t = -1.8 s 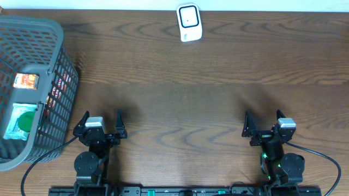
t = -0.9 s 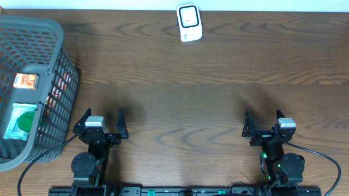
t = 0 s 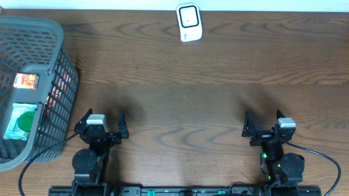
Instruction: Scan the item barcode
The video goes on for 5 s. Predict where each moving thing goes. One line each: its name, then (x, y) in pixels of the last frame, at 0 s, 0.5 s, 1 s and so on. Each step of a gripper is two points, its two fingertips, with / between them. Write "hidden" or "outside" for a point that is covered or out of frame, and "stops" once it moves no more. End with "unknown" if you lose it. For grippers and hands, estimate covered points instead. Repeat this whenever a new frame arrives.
robot's left gripper: (92, 109)/(121, 109) (92, 109)/(121, 109) (93, 110)/(120, 108) (98, 101)/(126, 102) (107, 90)/(134, 93) (101, 78)/(130, 80) (55, 44)/(88, 35) outside/(14, 59) (2, 102)/(21, 75) (12, 125)/(28, 99) (18, 134)/(33, 108)

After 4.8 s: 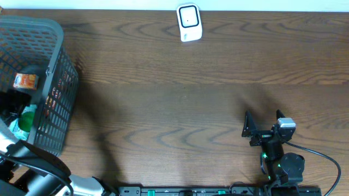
small jar with green lid: (28, 121) (28, 121) hidden hidden hidden hidden hidden (132, 58) (158, 85) (162, 90) (158, 97)
robot's left gripper: (14, 132)/(29, 106) (21, 134)/(35, 109) (27, 135)/(40, 112) (34, 134)/(44, 118) (27, 131)/(37, 114) outside/(3, 83) (51, 57)/(60, 39) (132, 61)/(148, 50) (155, 90)/(170, 82) (156, 96)/(166, 82) (150, 104)/(160, 90)

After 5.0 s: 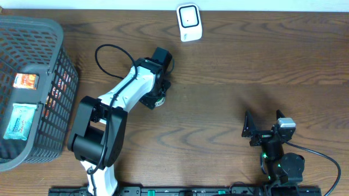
robot's left gripper: (150, 104)/(160, 90) (146, 108)/(163, 91) (131, 55)/(155, 38) (13, 89)/(30, 57) (13, 106)/(27, 78) (20, 114)/(37, 93) (14, 117)/(32, 97) (20, 119)/(37, 100) (20, 122)/(38, 104) (24, 125)/(28, 122) (25, 125)/(25, 124)

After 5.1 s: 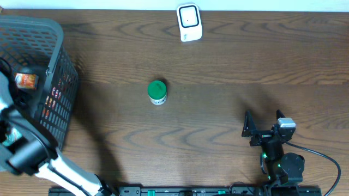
light teal wipes packet: (15, 127) (32, 114) (32, 114) (32, 114) (32, 114) (31, 115) (29, 115) (28, 114) (26, 95) (22, 68) (46, 48)
robot's left gripper: (21, 119)/(21, 119) (25, 92)/(26, 91) (14, 102)/(30, 77) (34, 105)/(49, 84) (30, 109)/(46, 89) (25, 119)/(40, 98) (27, 123)/(42, 103) (32, 124)/(44, 110) (33, 122)/(34, 121) (19, 83)/(20, 81) (19, 35)/(20, 34)

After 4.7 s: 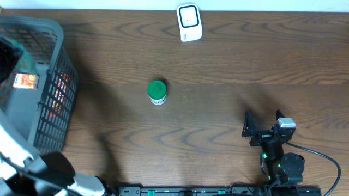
small jar with green lid: (158, 93) (158, 93) (158, 93) (158, 93) (157, 92) (153, 92) (150, 91) stops
light teal wipes packet: (21, 57) (63, 41) (109, 34) (166, 59) (198, 82) (202, 93) (204, 99) stops
robot's left gripper: (22, 53)/(22, 52) (35, 30)/(36, 30) (112, 45)/(112, 46) (166, 66)/(166, 66) (196, 92)/(197, 92) (194, 102)/(194, 102) (185, 94)/(193, 98) (150, 46)/(177, 55) outside/(14, 53) outside/(11, 62) (13, 88)/(23, 63)

